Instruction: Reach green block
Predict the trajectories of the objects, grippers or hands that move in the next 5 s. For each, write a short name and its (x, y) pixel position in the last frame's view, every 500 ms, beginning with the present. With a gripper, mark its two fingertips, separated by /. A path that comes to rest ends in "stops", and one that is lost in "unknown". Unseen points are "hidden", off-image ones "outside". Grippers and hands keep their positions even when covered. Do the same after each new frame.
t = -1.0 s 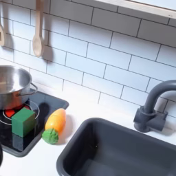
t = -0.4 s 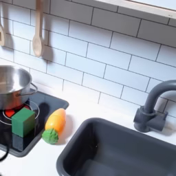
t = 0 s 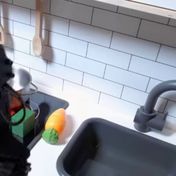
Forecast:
gripper: outside outside/(10, 154) outside/(18, 123) outside/(21, 108) (2, 101)/(27, 106) (5, 105)/(29, 111) (7, 109)/(29, 115) (9, 118)/(31, 124) (10, 123)/(31, 130) (10, 128)/(31, 135) (12, 128)/(32, 135)

